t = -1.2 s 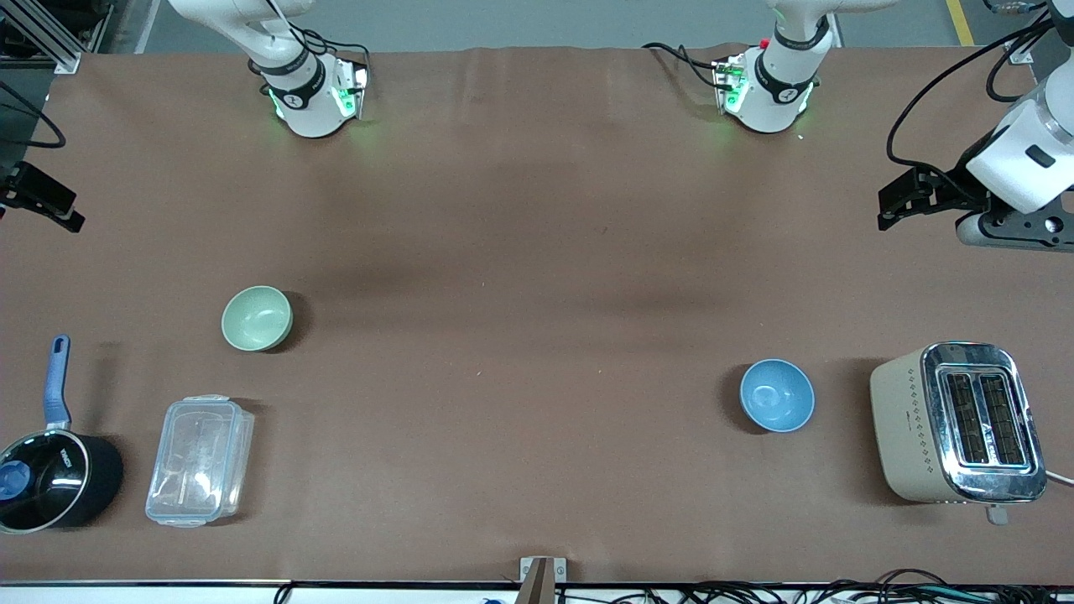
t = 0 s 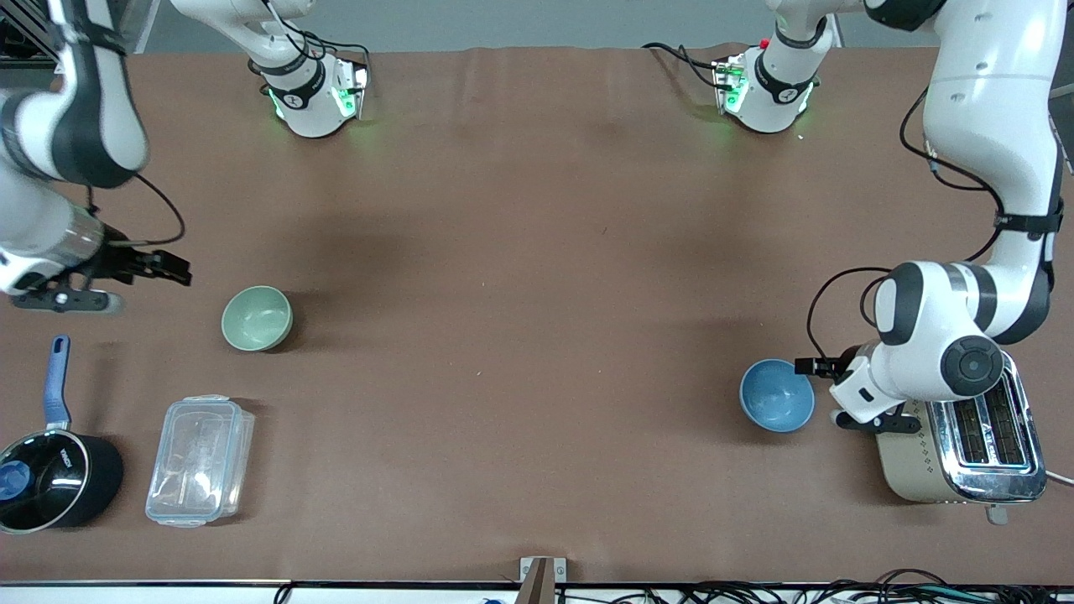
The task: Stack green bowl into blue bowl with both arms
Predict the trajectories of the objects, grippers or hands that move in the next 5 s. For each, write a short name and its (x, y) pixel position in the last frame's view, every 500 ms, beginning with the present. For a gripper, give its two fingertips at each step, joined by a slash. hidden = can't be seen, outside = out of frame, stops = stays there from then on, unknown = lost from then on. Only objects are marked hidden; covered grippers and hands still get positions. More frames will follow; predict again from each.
green bowl: (257, 319) (257, 319) (253, 321) (245, 323) (248, 321) (321, 325) (382, 316) (437, 304) (493, 291) (506, 291) (503, 295)
blue bowl: (777, 396) (777, 396) (769, 395) (733, 387) (609, 344) (522, 309) (502, 300) stops
robot's left gripper: (802, 368)/(850, 371) (796, 382)/(835, 380) (794, 384)/(814, 383) (769, 393)/(771, 393) (630, 339)/(633, 339) (535, 298)/(537, 298) (533, 317)/(559, 318) (696, 323)/(756, 318) (824, 292)/(892, 291) (884, 277)/(954, 279) (899, 215)/(974, 220)
robot's right gripper: (131, 278)/(185, 279) (187, 315)/(232, 316) (204, 323)/(236, 324) (215, 325)/(217, 325) (192, 319)/(194, 319) (266, 318)/(269, 319) (366, 305)/(368, 305) (448, 279)/(450, 280) (476, 268)/(478, 269) (480, 270)/(482, 271) (458, 268)/(482, 282)

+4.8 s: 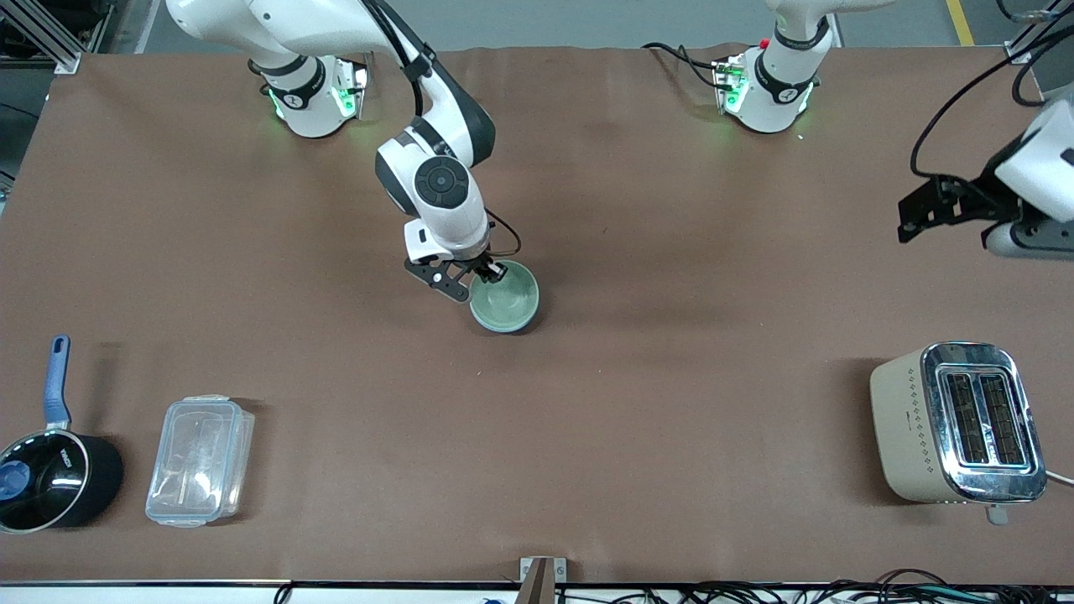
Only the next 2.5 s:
robot's left gripper: (904, 238)/(980, 243) (882, 191)/(953, 197) (877, 183)/(948, 189) (885, 183)/(956, 188) (908, 183)/(981, 190) (899, 183)/(972, 191)
robot's right gripper: (472, 268)/(486, 276) (374, 264)/(418, 290) (175, 242)/(236, 261) (35, 197)/(111, 207) (25, 199)/(100, 207) (8, 207)/(80, 213)

